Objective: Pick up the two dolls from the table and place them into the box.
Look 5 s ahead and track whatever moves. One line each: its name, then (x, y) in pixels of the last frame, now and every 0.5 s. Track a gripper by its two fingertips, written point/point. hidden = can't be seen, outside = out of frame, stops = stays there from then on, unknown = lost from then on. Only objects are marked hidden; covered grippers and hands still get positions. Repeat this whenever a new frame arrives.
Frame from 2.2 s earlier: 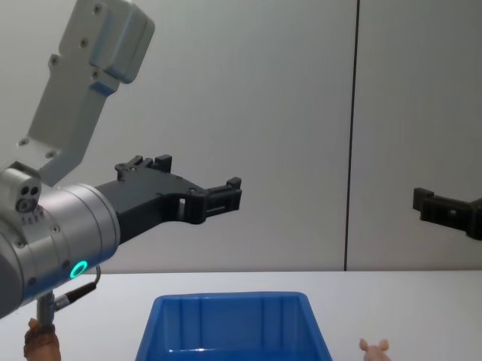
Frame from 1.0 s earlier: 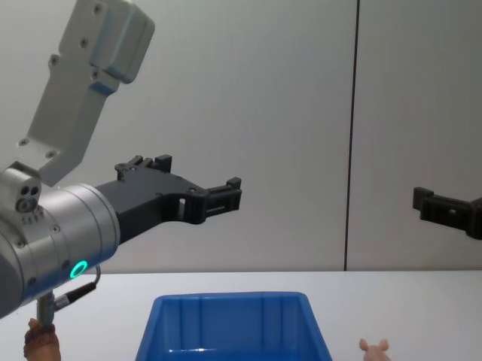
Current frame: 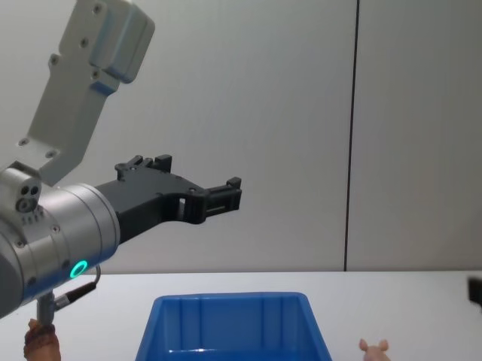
blue ball: hidden hidden hidden hidden hidden hidden hidden hidden hidden (413, 250) (355, 219)
right gripper: (471, 290)/(480, 293) outside outside outside outside outside outside outside outside (381, 241)/(402, 231) (323, 206)/(340, 198)

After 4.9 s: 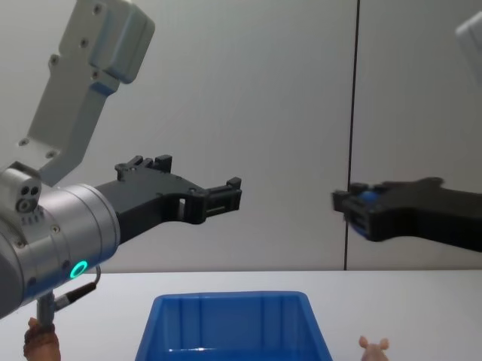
blue ball: (369, 214) (302, 244) (259, 296) hidden hidden hidden hidden hidden hidden hidden hidden
right gripper: (337, 202)/(355, 193) (271, 230)/(286, 223) (221, 283)/(242, 273) (199, 302)/(243, 281) (246, 265)/(298, 247) (323, 274)/(379, 259) (365, 301)/(426, 288) (363, 334)/(426, 319) (357, 356)/(414, 345) (352, 359)/(396, 359) (357, 359)/(392, 359)

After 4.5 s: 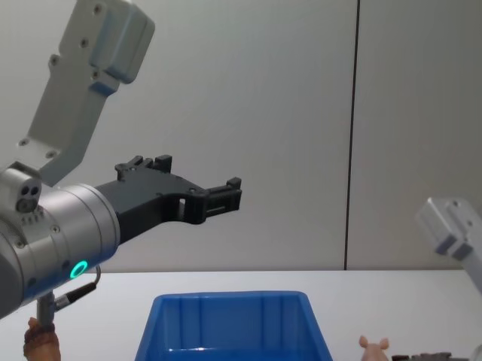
pink toy pig: (374, 353) (369, 354) (364, 354) (366, 316) (343, 249) (294, 247) (232, 325) (227, 357) (258, 359) stops
left gripper: (236, 190)/(165, 165) (236, 190)/(165, 165) (236, 190)/(165, 165) (236, 190)/(165, 165) (236, 190)/(165, 165) (236, 190)/(165, 165) (236, 190)/(165, 165) (236, 190)/(165, 165) (236, 190)/(165, 165) (236, 190)/(165, 165) (200, 209)/(128, 186)
right gripper: (352, 359)/(396, 359) (357, 359)/(392, 359) (361, 359)/(387, 359) (348, 323)/(367, 315) (325, 256)/(344, 248) (289, 236)/(313, 226) (259, 265)/(295, 253) (254, 277)/(300, 263) (267, 277)/(319, 262) (327, 253)/(383, 241) (399, 244)/(465, 234)

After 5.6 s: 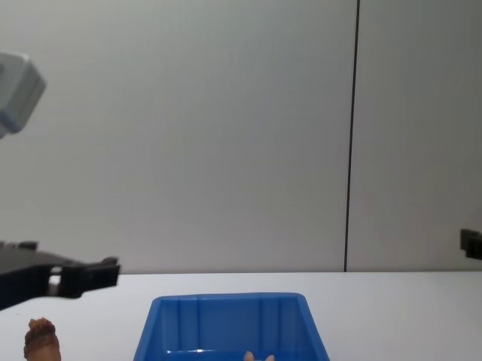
brown toy lion: (42, 346) (42, 346) (42, 346) (43, 346) (44, 345) (45, 344) (50, 328) (63, 302) (109, 249) (167, 231) (206, 252)
left gripper: (114, 269)/(31, 252) (93, 308)/(19, 298) (73, 347)/(6, 344) (72, 356)/(20, 354) (76, 358)/(41, 355) (80, 359)/(62, 356) (79, 340)/(62, 337) (87, 312)/(70, 310) (133, 255)/(117, 255) (192, 236)/(171, 233) (234, 246)/(209, 241)
right gripper: (464, 240)/(480, 235) (472, 240)/(480, 235) (480, 239)/(480, 235) outside outside outside outside outside outside outside outside

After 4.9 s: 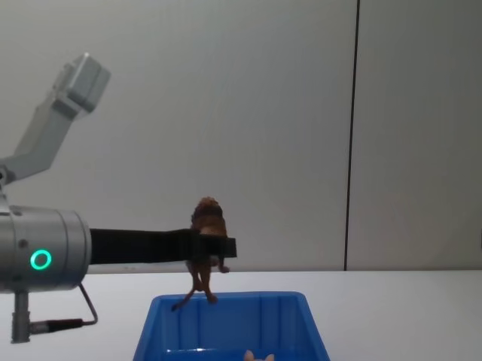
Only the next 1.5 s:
brown toy lion: (206, 243) (205, 287) (205, 331) (204, 358)
left gripper: (232, 247)/(209, 243) (243, 240)/(209, 235) (255, 234)/(209, 228) (261, 229)/(209, 223)

